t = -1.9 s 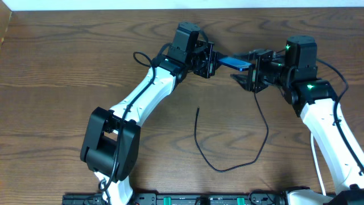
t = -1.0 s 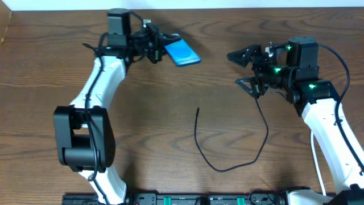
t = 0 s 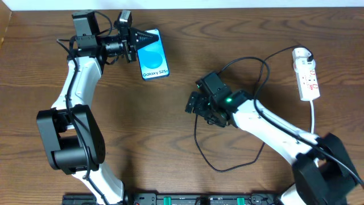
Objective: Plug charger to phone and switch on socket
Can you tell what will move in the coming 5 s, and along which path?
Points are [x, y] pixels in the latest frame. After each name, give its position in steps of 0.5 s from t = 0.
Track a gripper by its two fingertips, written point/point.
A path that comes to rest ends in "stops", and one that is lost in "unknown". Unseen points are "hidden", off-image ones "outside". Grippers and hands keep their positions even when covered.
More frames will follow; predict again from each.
robot's right gripper: [188, 107]/[211, 117] [193, 111]/[216, 122] [189, 105]/[213, 114] [189, 111]/[209, 117] [190, 114]/[207, 118] [193, 114]/[205, 117] [193, 114]/[206, 117] [196, 116]/[204, 117] [199, 116]/[200, 117] [200, 115]/[206, 117] [199, 114]/[208, 116]

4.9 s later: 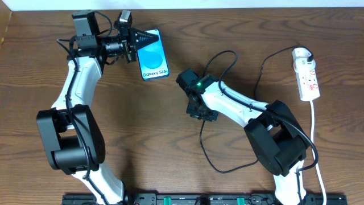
blue Galaxy phone: [152, 55] [152, 55] [152, 55] [152, 55] [144, 50] [142, 49] [156, 49] [173, 51] [176, 48] [178, 46] [181, 44]
black charger cable: [262, 116] [262, 116] [262, 116] [255, 114] [255, 112] [255, 111] [255, 110] [255, 110] [255, 109] [255, 107] [255, 106]
robot's left gripper: [157, 39]/[157, 38] [157, 39]/[157, 38] [157, 39]/[157, 38] [157, 39]/[157, 38] [151, 33]/[151, 33] [142, 31]/[142, 31] [169, 34]/[169, 34] [175, 34]/[176, 33] [178, 26]/[178, 25] [184, 28]/[185, 28] [186, 25]/[186, 25]
robot's right gripper: [199, 114]/[207, 116] [199, 113]/[208, 115] [203, 114]/[203, 114] [164, 114]/[164, 114] [168, 101]/[168, 101] [183, 96]/[183, 96] [191, 105]/[191, 105] [193, 102]/[193, 102] [199, 96]/[199, 96] [199, 95]/[199, 95] [197, 93]/[197, 93]

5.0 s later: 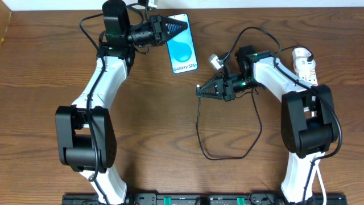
blue Galaxy phone: [181, 44] [181, 44] [181, 44] [179, 44] [178, 43] [177, 43] [176, 42] [176, 43] [173, 43] [155, 40] [152, 40]
black charger cable: [255, 106] [254, 104] [254, 102] [252, 101] [252, 100] [251, 100] [251, 100] [251, 100] [251, 100] [255, 104] [262, 107]
robot's left gripper: [186, 25]/[186, 25] [187, 29]/[188, 28] [186, 26]/[187, 26] [185, 25]/[185, 25] [184, 25]/[184, 25] [183, 25]/[183, 24] [183, 25]/[183, 24] [184, 25]/[185, 25] [177, 24]/[177, 24] [157, 21]/[157, 20] [158, 22]/[158, 21]
robot's right gripper: [197, 93]/[197, 93] [188, 91]/[188, 91] [186, 87]/[186, 87] [185, 82]/[185, 82] [184, 81]/[184, 81] [184, 79]/[184, 79] [184, 79]/[184, 79] [183, 78]/[183, 78] [184, 79]/[184, 79] [196, 85]/[196, 85] [235, 95]/[235, 95]

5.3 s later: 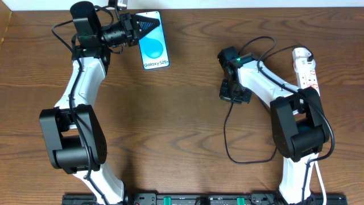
black charger cable: [267, 109] [267, 109] [265, 108] [263, 107] [263, 108] [263, 108] [262, 109] stops
robot's right gripper: [233, 101]/[235, 101] [226, 99]/[237, 102] [222, 94]/[237, 98] [205, 91]/[223, 94] [196, 94]/[215, 95] [196, 96]/[213, 99] [197, 100]/[210, 102] [202, 99]/[209, 100] [206, 99]/[207, 99] [203, 97]/[203, 97] [175, 98]/[175, 98]

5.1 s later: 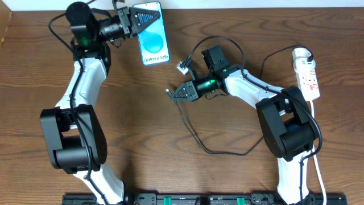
blue Galaxy phone: [151, 34] [135, 27] [133, 21] [134, 21] [139, 23] [142, 22] stops
black charger cable: [259, 108] [251, 102] [245, 98] [241, 95] [239, 94] stops
robot's left gripper: [157, 12]/[157, 12] [138, 5]/[138, 5] outside outside outside outside outside outside outside [143, 0]/outside [146, 0]/outside
robot's right gripper: [171, 97]/[171, 97] [162, 81]/[162, 81] [159, 71]/[159, 71] [158, 67]/[158, 67] [158, 63]/[158, 63] stops

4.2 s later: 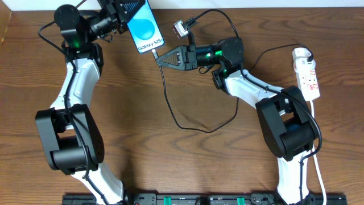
blue Galaxy phone: [142, 23] [142, 23] [142, 22] [142, 23] [143, 24] [143, 24] [145, 24] [149, 30] [149, 32] [150, 34] [171, 63]
black charger cable: [238, 93] [238, 93] [238, 93] [238, 93] [238, 93] [238, 93] [237, 94] [237, 96] [235, 97] [233, 98] [242, 106]
robot's left gripper: [143, 0]/outside [145, 1]/[145, 0] [145, 0]/outside [143, 0]/outside [145, 1]/[145, 1] [146, 2]/[145, 1] [148, 2]/[148, 2] [154, 8]/[154, 7] [141, 7]/[141, 7] [150, 12]/[150, 11] [178, 57]/[179, 56]
robot's right gripper: [158, 62]/[158, 62] [158, 62]/[158, 62] [158, 62]/[158, 62] [158, 62]/[158, 62] [158, 62]/[158, 62] [158, 62]/[158, 62] [157, 60]/[157, 60] [160, 53]/[158, 57] [180, 58]/[187, 72] [195, 81]/[211, 91] [217, 76]/[242, 83]

